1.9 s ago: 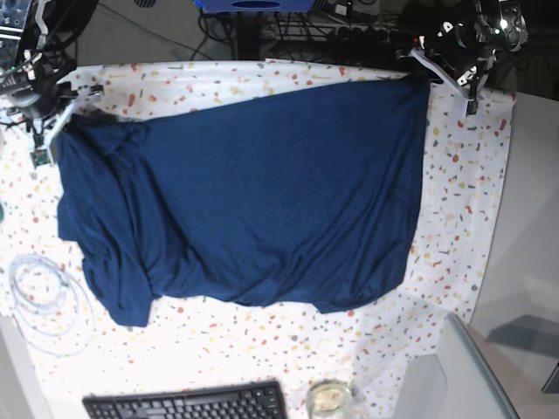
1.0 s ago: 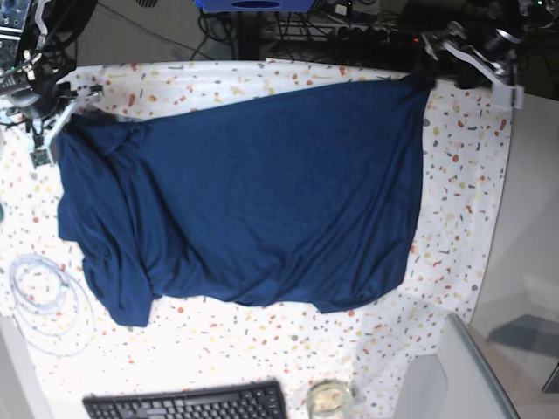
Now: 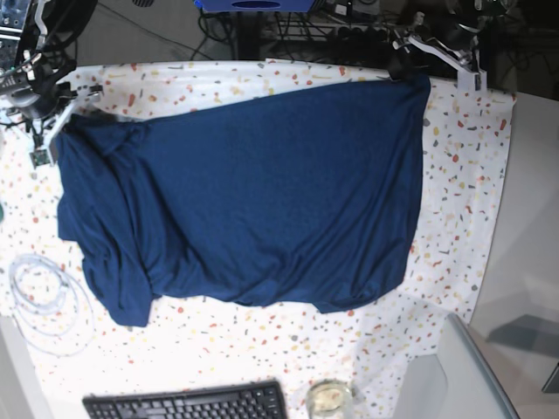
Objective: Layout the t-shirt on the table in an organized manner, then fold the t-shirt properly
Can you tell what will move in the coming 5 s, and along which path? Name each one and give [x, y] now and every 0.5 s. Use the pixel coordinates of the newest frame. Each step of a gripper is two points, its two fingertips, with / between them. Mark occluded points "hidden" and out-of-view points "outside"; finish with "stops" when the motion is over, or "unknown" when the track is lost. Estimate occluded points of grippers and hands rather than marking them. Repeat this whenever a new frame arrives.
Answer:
blue t-shirt: [247, 197] [247, 197] [247, 197] [247, 197] [247, 197] [253, 200] [260, 198] [263, 194] stops
robot's left gripper: [422, 74]/[394, 77] [446, 83]/[418, 89] [430, 94]/[403, 99] [422, 88]/[399, 94] [410, 93]/[409, 93] [440, 131]/[439, 131] [466, 119]/[465, 120] stops
robot's right gripper: [65, 133]/[64, 133] [65, 133]/[64, 133] [65, 133]/[64, 133] [65, 133]/[64, 133] [65, 133]/[64, 133] [88, 131]/[87, 131] [142, 112]/[141, 112] [130, 98]/[113, 103] [99, 124]/[64, 121] [96, 119]/[62, 111] [119, 124]/[86, 120]

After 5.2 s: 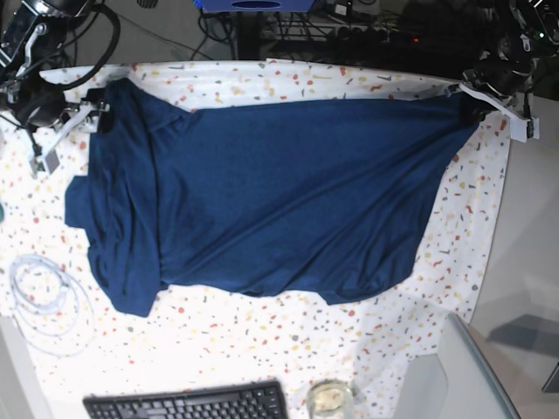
blue t-shirt: [263, 193] [263, 193] [263, 193] [264, 193] [238, 254] [229, 314] [191, 349] [158, 359] [216, 295] [236, 231] [239, 219]
robot's left gripper: [465, 119]/[464, 119] [466, 115]/[465, 115] [466, 115]/[465, 116] [466, 128]/[465, 128] [454, 293]/[452, 293] outside outside outside [445, 262]/[443, 261] [448, 153]/[447, 153] [449, 133]/[448, 132]
robot's right gripper: [108, 132]/[73, 128] [129, 135]/[97, 129] [152, 134]/[120, 130] [105, 130]/[103, 130] [33, 262]/[31, 262] [23, 384]/[21, 384] outside outside [28, 219]/[26, 220] [66, 137]/[64, 137] [70, 99]/[68, 99]

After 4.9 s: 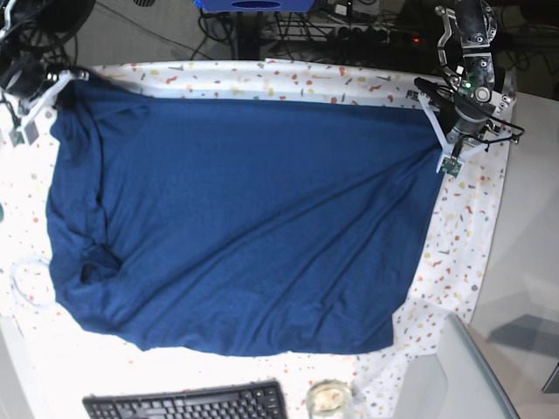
robot's left gripper: [452, 138]/[450, 138] [445, 123]/[444, 123] [459, 122]/[432, 110] [485, 161]/[460, 154] [432, 150]/[432, 150] [429, 144]/[429, 144] [436, 145]/[436, 145] [439, 145]/[438, 144] [446, 154]/[446, 154] [489, 143]/[488, 143] [483, 105]/[483, 105]
robot's right gripper: [67, 111]/[65, 111] [74, 100]/[72, 100] [56, 105]/[33, 102] [77, 189]/[50, 193] [95, 224]/[69, 233] [105, 201]/[83, 209] [62, 199]/[60, 199] [21, 178]/[20, 178] [92, 209]/[91, 210] [77, 205]/[46, 214] [65, 164]/[25, 170]

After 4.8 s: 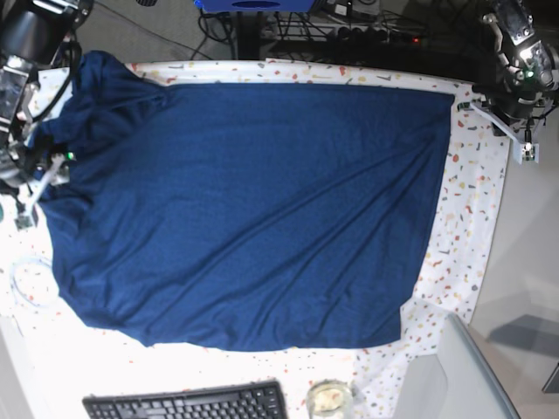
robot's left gripper: [493, 130]/[492, 130] [478, 96]/[477, 96] [477, 97]/[477, 97] [479, 92]/[479, 92] [483, 95]/[483, 95] [502, 102]/[502, 102] [515, 103]/[515, 103] [517, 105]/[516, 105] [517, 105]/[516, 105] [517, 113]/[517, 113] [510, 110]/[510, 110]
robot's right gripper: [58, 186]/[20, 192] [73, 168]/[33, 171] [87, 224]/[49, 236] [81, 230]/[58, 236] [62, 236]/[61, 236] [164, 256]/[163, 257] [285, 295]/[284, 297] [331, 319]/[330, 321] [345, 341]/[344, 342] [342, 327]/[341, 328] [415, 301]/[364, 356]

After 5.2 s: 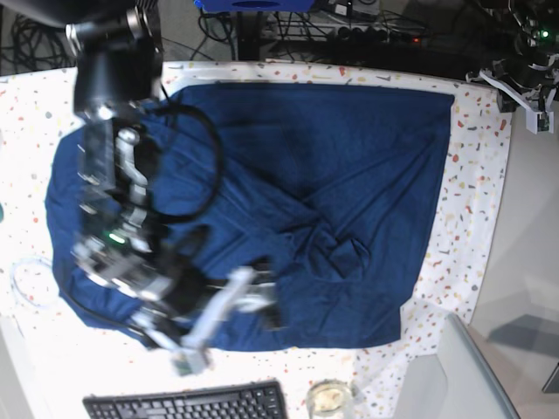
blue t-shirt: [247, 218] [247, 218] [247, 218] [247, 218] [247, 218] [247, 218] [247, 218] [250, 215] [251, 207] [250, 204] [248, 201]
robot's left gripper: [502, 109]/[501, 109] [489, 113]/[451, 124] [454, 114]/[416, 120] [440, 106]/[420, 110] [433, 105]/[431, 106] [433, 102]/[431, 102] [433, 100]/[432, 100] [449, 101]/[448, 102] [451, 90]/[449, 90] stops
robot's right gripper: [297, 333]/[233, 358] [114, 225]/[56, 228] [57, 196]/[4, 195] [46, 161]/[1, 151] [84, 144]/[48, 128] [90, 140]/[66, 128] [94, 134]/[92, 132] [84, 134]/[84, 134] [77, 112]/[77, 112] [76, 116]/[76, 115] [62, 105]/[61, 105]

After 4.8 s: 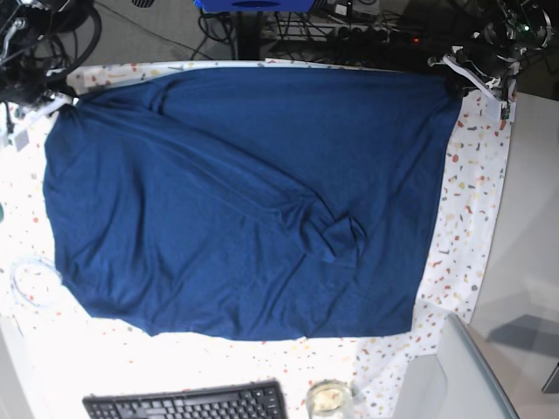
blue t-shirt: [249, 203] [247, 199] [247, 207] [248, 220] [250, 228] [247, 233] [246, 237] [245, 239] stops
robot's left gripper: [451, 93]/[450, 93] [449, 92]/[448, 92] [454, 104]/[453, 104] [460, 125]/[459, 125] [463, 154]/[462, 154] [449, 183]/[448, 184] [452, 200]/[451, 200] [435, 211]/[434, 211] [435, 214]/[433, 214] [436, 221]/[434, 222] [434, 227]/[433, 227]
robot's right gripper: [68, 109]/[67, 109] [62, 105]/[61, 104] [72, 120]/[71, 120] [74, 149]/[74, 149] [83, 184]/[83, 183] [81, 201]/[80, 200] [84, 221]/[83, 221] [87, 230]/[86, 229] [82, 237]/[81, 237] [89, 244]/[88, 244] [91, 244]/[91, 244]

